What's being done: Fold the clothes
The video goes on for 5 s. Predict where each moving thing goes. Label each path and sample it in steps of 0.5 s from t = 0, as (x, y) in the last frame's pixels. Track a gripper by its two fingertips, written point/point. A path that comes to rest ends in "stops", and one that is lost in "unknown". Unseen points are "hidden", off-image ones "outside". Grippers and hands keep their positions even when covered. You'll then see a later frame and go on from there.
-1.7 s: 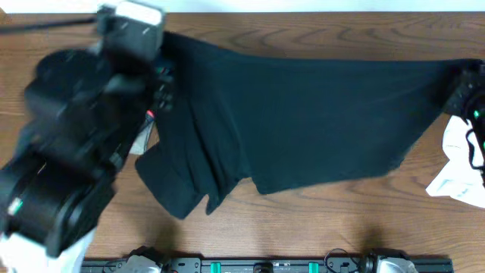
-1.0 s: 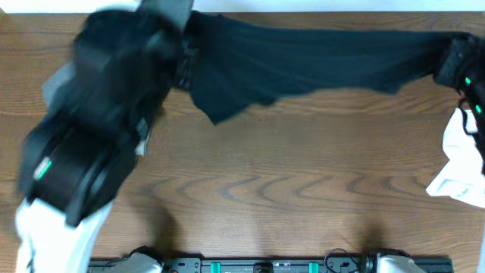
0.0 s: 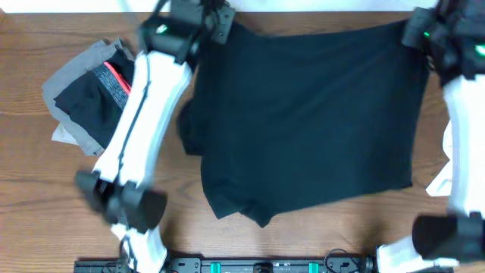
black T-shirt: (303, 118) (301, 122) (300, 126) (300, 126) (300, 126) (311, 130) (317, 132) stops
robot's left gripper: (208, 4)/(219, 9) (172, 31)/(200, 41) (182, 49)/(210, 58) (195, 62)/(222, 70) (201, 76)/(225, 84) (208, 85)/(231, 92) (216, 84)/(239, 93) (221, 107)/(240, 114) (209, 94)/(231, 101) (208, 97)/(229, 102) (220, 106)/(222, 107)
robot's right gripper: (422, 22)/(422, 22) (392, 51)/(425, 60) (405, 102)/(421, 109) (392, 150)/(412, 160) (398, 172)/(414, 180) (419, 184)/(419, 184) (426, 170)/(441, 183) (421, 134)/(440, 150) (403, 114)/(423, 126) (392, 108)/(412, 117) (392, 109)/(411, 118)

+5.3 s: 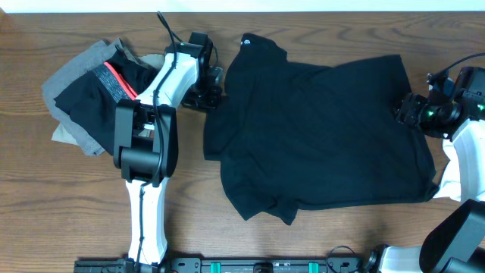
black T-shirt: (317, 132) (316, 132) (316, 132) (315, 132) (305, 129) (293, 124) stops
robot's left gripper: (206, 112)/(207, 112) (177, 105)/(179, 105) (199, 99)/(217, 99) (214, 112)/(215, 112) (182, 106)/(184, 106) (186, 95)/(193, 94) (223, 113)/(225, 113) (218, 124)/(219, 124) stops
robot's right gripper: (393, 108)/(411, 117) (391, 110)/(409, 119) (382, 112)/(400, 121) (381, 112)/(398, 120) (381, 110)/(399, 118) (383, 124)/(397, 131) (392, 125)/(394, 126) (398, 122)/(410, 127) (393, 115)/(398, 118) (377, 115)/(384, 118) (384, 118)/(384, 118)

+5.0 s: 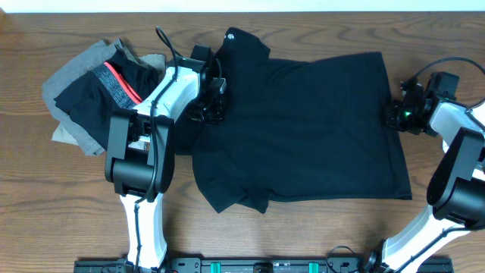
black T-shirt: (291, 124) (292, 124) (292, 124) (292, 124) (292, 124) (292, 124) (291, 124) (289, 124) (289, 124) (289, 116) (288, 102)
robot's left gripper: (217, 123)/(218, 123) (217, 122)/(219, 123) (217, 122)/(219, 122) (217, 122)/(219, 122) (217, 121)/(219, 122) (217, 121)/(219, 121) (217, 121)/(219, 121) (213, 118)/(219, 119) (229, 89)/(230, 89) (231, 94)/(232, 95) (222, 63)/(226, 63)
robot's right gripper: (384, 118)/(384, 118) (399, 116)/(408, 119) (399, 135)/(399, 135) (391, 143)/(398, 147) (403, 148)/(405, 150) (398, 131)/(399, 131) (408, 152)/(408, 152) (399, 123)/(399, 123) (361, 98)/(361, 98) (355, 98)/(355, 98) (355, 78)/(356, 78)

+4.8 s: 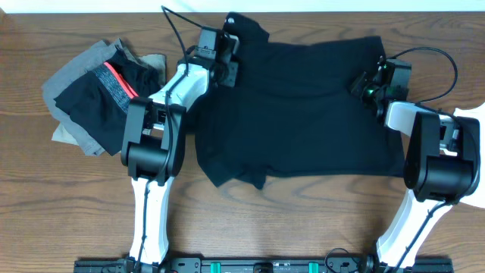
robot's left gripper: (230, 71)/(231, 71) (208, 56)/(225, 58) (171, 51)/(204, 53) (171, 130)/(199, 127) (198, 179)/(222, 174) (207, 170)/(215, 169) (193, 168)/(194, 168) (193, 163)/(207, 161) (201, 175)/(215, 174) (208, 178)/(209, 178) (196, 168)/(196, 168)
robot's right gripper: (356, 84)/(356, 84) (349, 74)/(358, 79) (377, 69)/(389, 73) (382, 85)/(398, 91) (383, 88)/(400, 94) (383, 89)/(400, 96) (384, 111)/(400, 119) (373, 124)/(391, 134) (372, 124)/(390, 134) (372, 124)/(390, 134) (370, 142)/(389, 153)

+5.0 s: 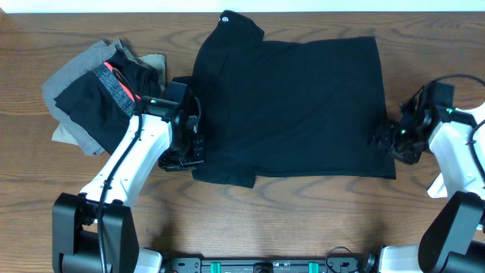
black T-shirt: (283, 104) (283, 104) (283, 104) (283, 106) (282, 108) (282, 108) (279, 110) (277, 109) (277, 105) (278, 100) (278, 95)
robot's left gripper: (196, 168)/(196, 168) (195, 168)/(196, 168) (195, 168)/(195, 168) (190, 171)/(197, 170) (207, 185)/(221, 186) (210, 186)/(225, 189) (208, 199)/(209, 199) (211, 180)/(212, 180) (201, 136)/(205, 137) (198, 124)/(209, 127) (213, 135)/(219, 137)
robot's right gripper: (370, 142)/(389, 153) (373, 169)/(393, 183) (383, 172)/(386, 174) (388, 173)/(388, 173) (390, 165)/(390, 165) (389, 164)/(389, 164) (390, 161)/(390, 161) (384, 152)/(384, 152) (390, 117)/(390, 117) (384, 110)/(384, 110) (384, 110)/(384, 110)

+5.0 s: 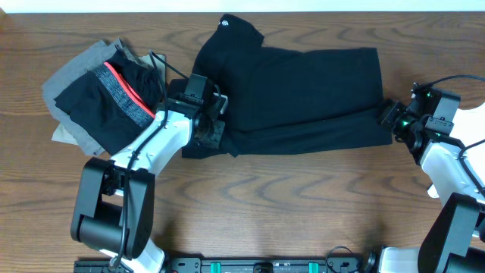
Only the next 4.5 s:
robot's left gripper: (213, 135)/(219, 137) (218, 125)/(219, 125) (214, 109)/(229, 114) (222, 125)/(234, 130) (190, 137)/(208, 140) (196, 139)/(197, 139) (185, 135)/(203, 137) (196, 142)/(197, 142) (190, 125)/(190, 125) (178, 122)/(197, 126)
robot's right gripper: (384, 110)/(384, 110) (384, 110)/(384, 110) (384, 110)/(384, 110) (384, 110)/(384, 110) (384, 111)/(384, 111) (384, 111)/(384, 111) (384, 112)/(384, 112) (384, 112)/(384, 112) (398, 117)/(398, 117) (395, 113)/(412, 125)

